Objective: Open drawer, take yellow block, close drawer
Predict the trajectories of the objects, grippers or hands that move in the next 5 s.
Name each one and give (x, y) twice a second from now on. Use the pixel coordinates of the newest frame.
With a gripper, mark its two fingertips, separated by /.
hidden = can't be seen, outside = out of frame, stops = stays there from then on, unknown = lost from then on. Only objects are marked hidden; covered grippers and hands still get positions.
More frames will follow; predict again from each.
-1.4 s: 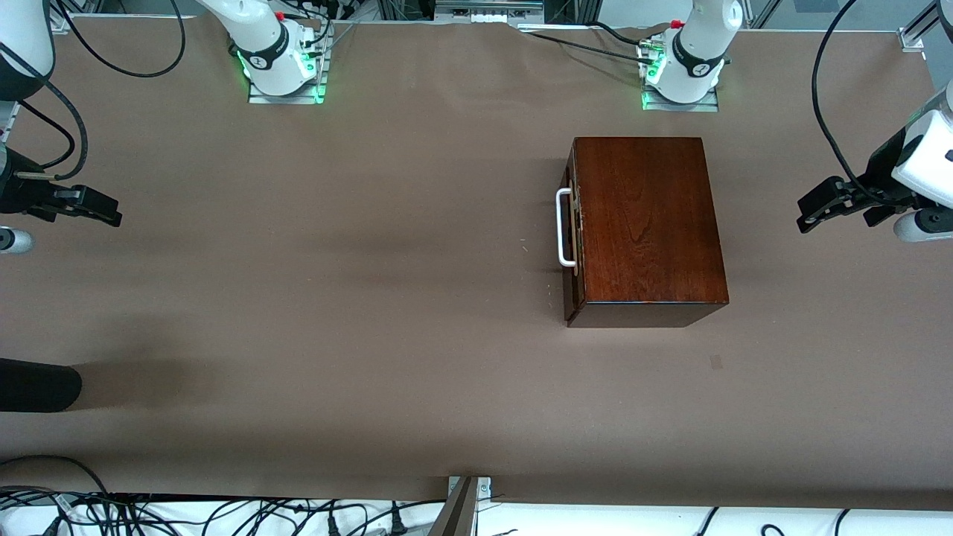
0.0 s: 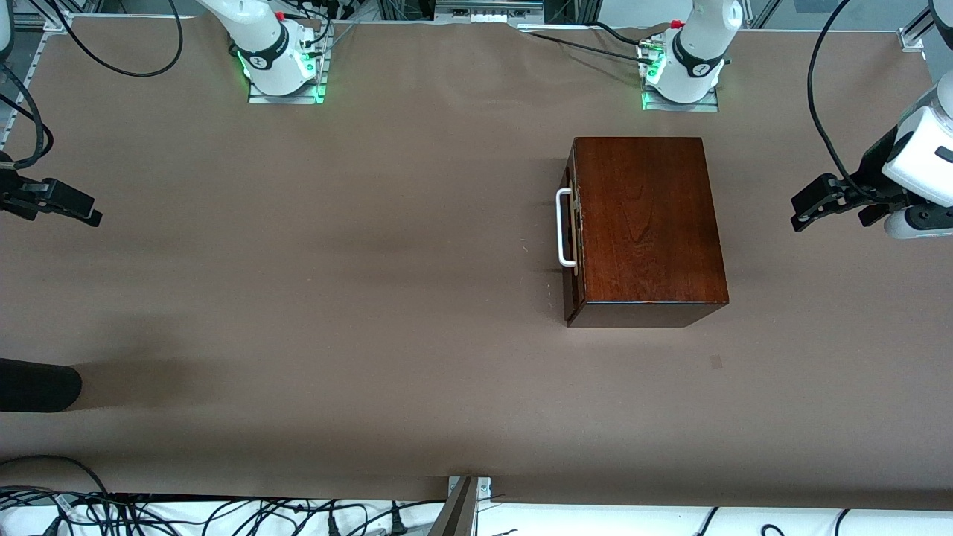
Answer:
robot's left gripper: (801, 223)/(866, 218) (802, 223)/(866, 218) (802, 223)/(866, 218) (802, 223)/(866, 218) (808, 225)/(871, 219) (797, 226)/(861, 222) (712, 213)/(773, 217) (572, 191)/(626, 190) (520, 195)/(568, 192) (519, 215)/(562, 212) (521, 224)/(562, 221)

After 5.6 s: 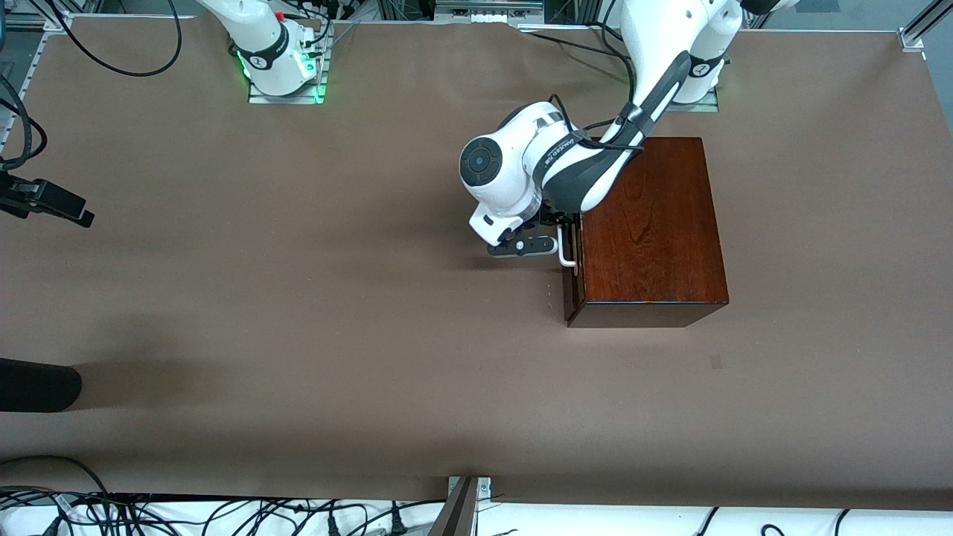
wooden drawer with white handle: (631, 229) (628, 229) (614, 229) (592, 229) (577, 229) (570, 229) (564, 229) (557, 229) (544, 229) stops
yellow block: hidden hidden (578, 201) (562, 200) (548, 199) (542, 199) (536, 199) (529, 199) (516, 199) stops
robot's left gripper: (523, 230)/(564, 226) (522, 232)/(563, 225) (506, 233)/(546, 225) (481, 231)/(521, 224) (467, 230)/(507, 223) (459, 230)/(499, 224) (450, 228)/(490, 224) (447, 228)/(488, 224) (433, 225)/(474, 222) (439, 218)/(479, 214) (443, 202)/(484, 197)

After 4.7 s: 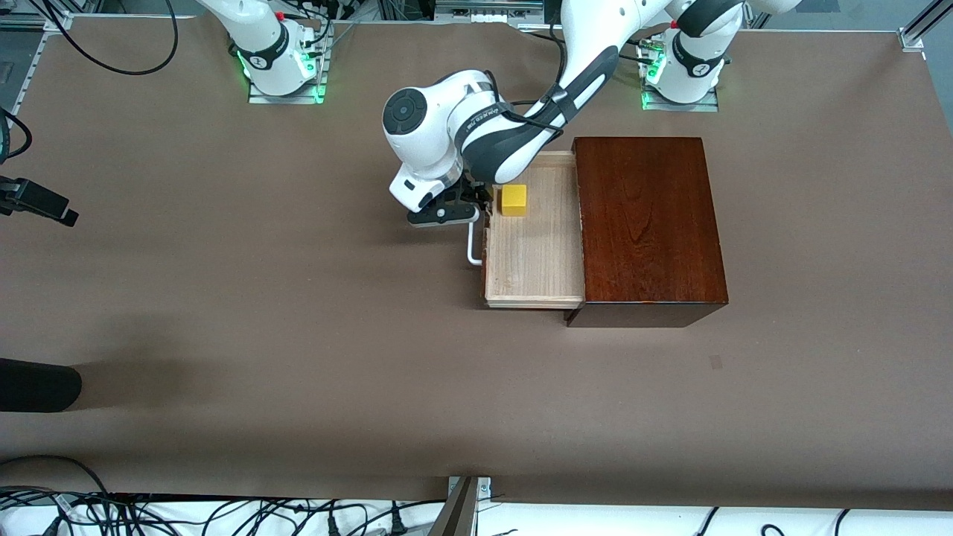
robot's left gripper: (441, 211)/(482, 206) (441, 186)/(486, 179) (502, 199)/(554, 188) (641, 218)/(700, 207) (747, 206)/(810, 197) (771, 180)/(833, 168) (758, 184)/(818, 174) (776, 179)/(833, 171) stops
robot's right gripper: (14, 209)/(72, 220) (8, 208)/(66, 219) (9, 208)/(67, 219) (91, 213)/(150, 213) (256, 168)/(312, 175) (352, 139)/(394, 167) (446, 141)/(463, 184) (507, 150)/(505, 193) (514, 169)/(512, 209) (511, 182)/(510, 220) (514, 194)/(513, 216)

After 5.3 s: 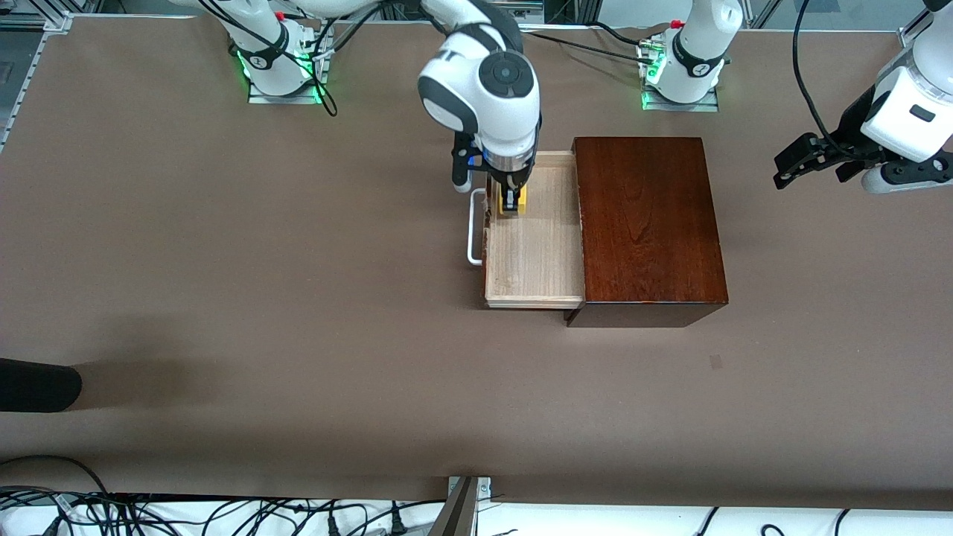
yellow block: (512, 198) (460, 207) (355, 215) (226, 223) (141, 232) (147, 244) (173, 249) stops
robot's left gripper: (783, 181)/(841, 174) (786, 186)/(846, 178) (786, 190)/(847, 183) (769, 182)/(831, 177) (749, 197)/(809, 192) (677, 193)/(731, 176) (577, 196)/(620, 166) (483, 219)/(515, 185) (448, 231)/(474, 197) (441, 203)/(448, 193) (458, 213)/(458, 213)
robot's right gripper: (513, 187)/(512, 211) (470, 181)/(476, 207) (358, 213)/(376, 237) (200, 219)/(225, 235) (113, 229)/(140, 235) (136, 243)/(161, 243) (161, 250)/(183, 247) (165, 252)/(186, 251) (163, 253)/(191, 253) (153, 263)/(191, 262) (111, 255)/(155, 255)

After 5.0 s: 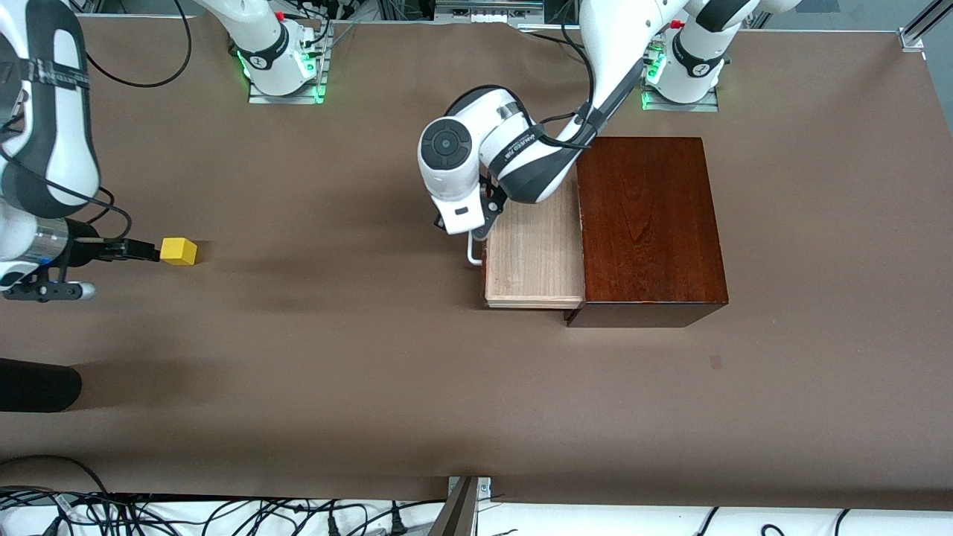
wooden drawer with white handle: (542, 229) (542, 229) (557, 230) (572, 231) (591, 231) (624, 230) stops
robot's left gripper: (456, 212)/(456, 211) (463, 220)/(464, 219) (475, 221)/(475, 221) (488, 223)/(489, 223) (503, 229)/(504, 228) (551, 249)/(552, 249) (556, 249)/(556, 249) (549, 229)/(564, 215) (610, 235)/(658, 210) (726, 236)/(782, 225) (759, 209)/(819, 203)
robot's right gripper: (113, 256)/(156, 256) (89, 240)/(138, 242) (78, 224)/(129, 226) (82, 191)/(138, 195) (80, 179)/(135, 186) (82, 178)/(137, 185) (82, 177)/(137, 185) (71, 177)/(128, 184) (67, 175)/(125, 183) stops

